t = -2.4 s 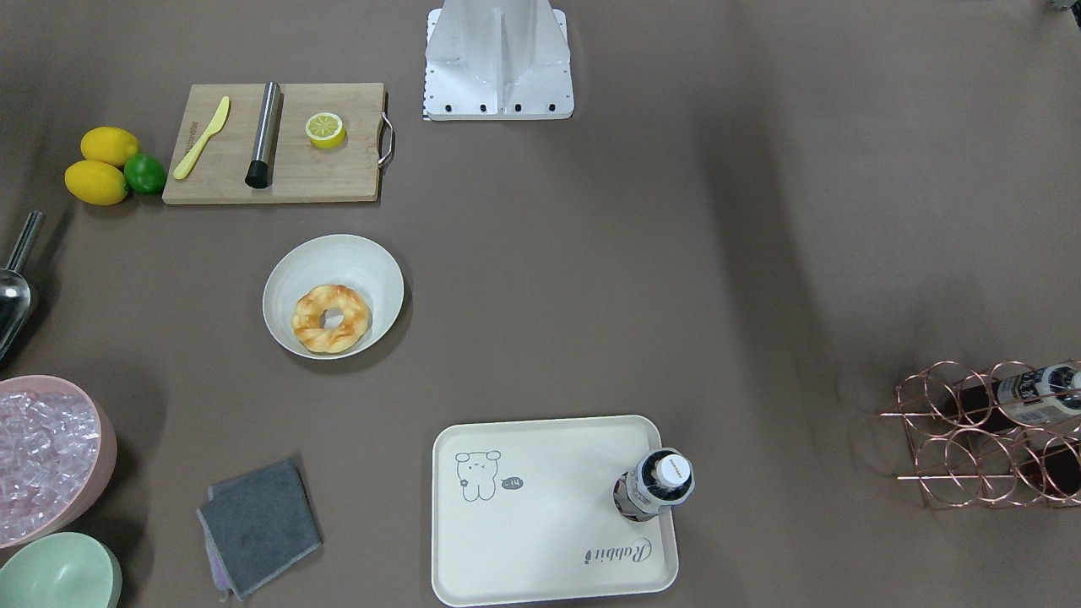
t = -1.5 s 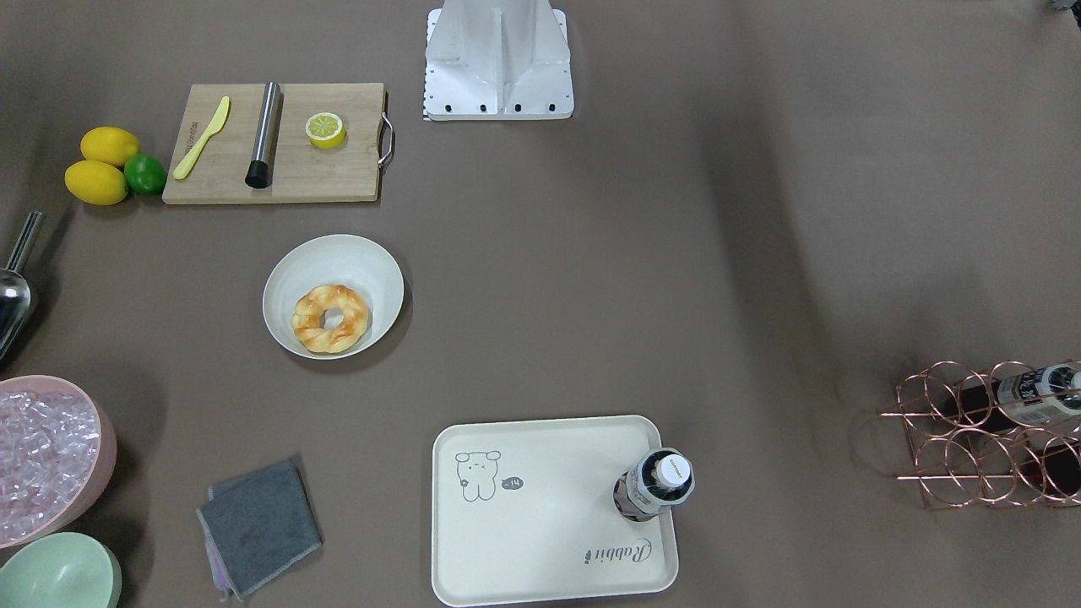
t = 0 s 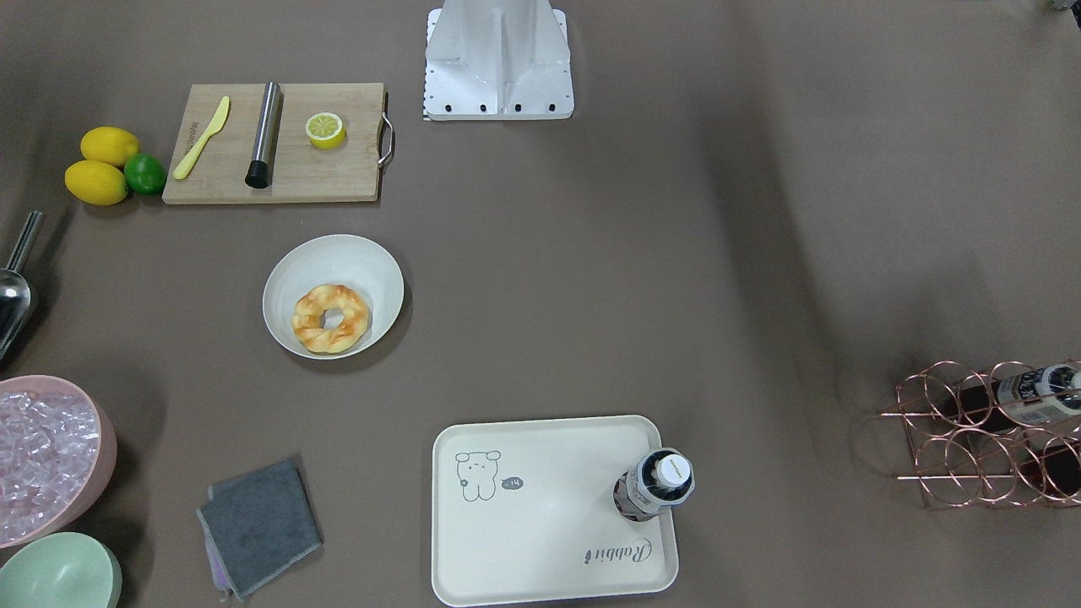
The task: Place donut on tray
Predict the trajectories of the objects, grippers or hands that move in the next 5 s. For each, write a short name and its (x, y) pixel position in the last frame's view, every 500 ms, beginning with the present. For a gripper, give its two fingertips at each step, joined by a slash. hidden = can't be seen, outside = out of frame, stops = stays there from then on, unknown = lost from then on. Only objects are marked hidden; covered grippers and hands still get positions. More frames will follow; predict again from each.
white plate: (333, 296) (333, 296) (333, 296) (333, 296) (333, 296) (333, 296) (333, 296) (333, 296) (333, 296) (333, 296) (370, 321)
golden donut: (331, 319) (331, 319) (331, 319) (331, 319) (331, 319) (331, 319) (331, 319) (331, 319) (331, 319) (331, 319) (366, 345)
black robot gripper: outside outside outside outside outside outside (297, 277)/(292, 296) (297, 278)/(292, 297) (293, 279)/(288, 295) (286, 280)/(281, 292) (316, 298)/(311, 308)

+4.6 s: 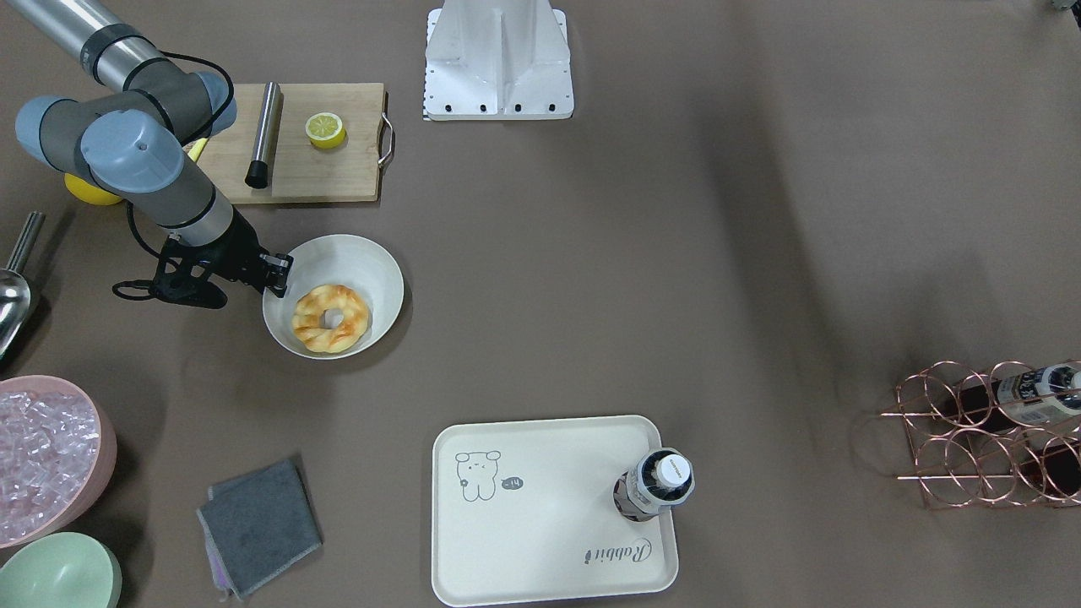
white plate: (333, 296) (385, 331) (438, 366) (484, 419) (529, 475) (531, 490) (532, 505) (534, 519) stops
golden donut: (331, 319) (380, 355) (430, 391) (474, 443) (517, 497) (517, 511) (517, 526) (517, 539) stops
black robot gripper: (284, 280)/(279, 291) (329, 305)/(324, 315) (375, 330)/(369, 340) (432, 378)/(426, 388) (490, 429)/(483, 438) (496, 438)/(488, 447) (502, 447)/(494, 456) (502, 448)/(493, 459) (452, 391)/(442, 403) (290, 323)/(282, 338) (95, 251)/(90, 270)

